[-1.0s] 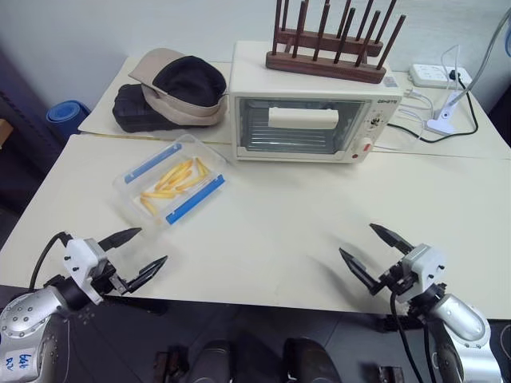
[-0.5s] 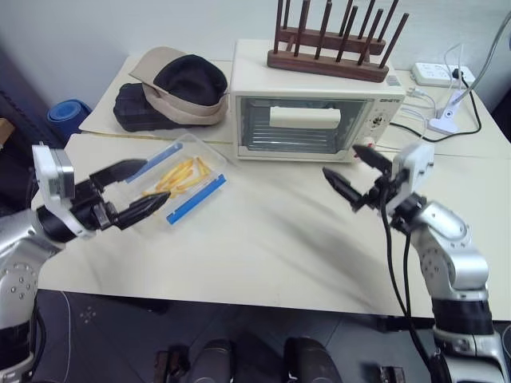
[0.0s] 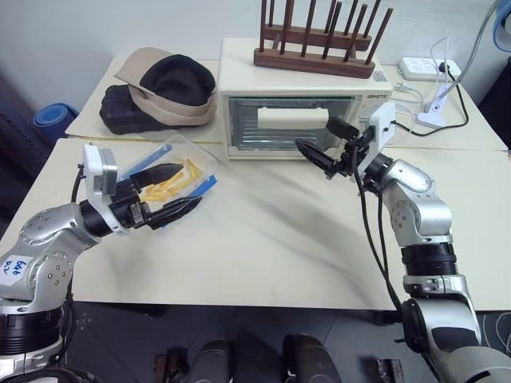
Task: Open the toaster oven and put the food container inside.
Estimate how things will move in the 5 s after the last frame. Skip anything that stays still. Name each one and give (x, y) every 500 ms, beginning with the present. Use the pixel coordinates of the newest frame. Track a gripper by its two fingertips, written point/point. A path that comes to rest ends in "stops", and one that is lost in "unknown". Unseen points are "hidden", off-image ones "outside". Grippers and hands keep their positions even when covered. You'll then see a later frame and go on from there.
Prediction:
clear food container with blue clips and fries: (162, 180) (162, 180) (171, 180) (170, 180) (183, 178) (166, 182) (166, 189) (195, 171) (292, 166) (291, 172) (297, 171)
glass toaster oven door with white handle: (291, 127) (291, 161) (296, 183) (292, 187) (300, 188) (289, 186) (292, 187) (294, 188) (294, 188) (294, 188) (300, 188)
left gripper: (183, 166)/(203, 197) (213, 131)/(220, 137) (248, 177)/(252, 180) (244, 191)/(250, 200) (40, 239)/(77, 239) (141, 192)/(141, 196) (130, 191)/(131, 199) (155, 166)/(156, 177) (245, 151)/(246, 161) (264, 127)/(266, 132) (220, 200)/(223, 209)
right gripper: (323, 120)/(295, 141) (321, 172)/(297, 203) (357, 217)/(336, 247) (373, 205)/(350, 237) (312, 181)/(296, 228) (313, 188)/(299, 231) (317, 185)/(297, 227) (339, 192)/(315, 231) (359, 200)/(331, 235) (363, 195)/(332, 228) (311, 239)/(307, 247)

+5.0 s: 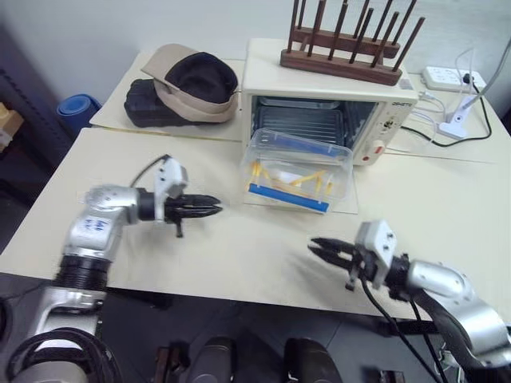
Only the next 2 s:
clear food container with blue clips and fries: (297, 171) (295, 139) (290, 127) (286, 125) (292, 124)
glass toaster oven door with white handle: (300, 188) (293, 187) (290, 184) (287, 184) (297, 142)
left gripper: (220, 200)/(223, 209) (261, 163)/(265, 168) (251, 151)/(255, 156) (211, 190)/(215, 227) (183, 181)/(197, 213)
right gripper: (311, 239)/(307, 247) (311, 167)/(308, 171) (309, 148)/(307, 152) (355, 199)/(353, 202) (348, 166)/(341, 177)

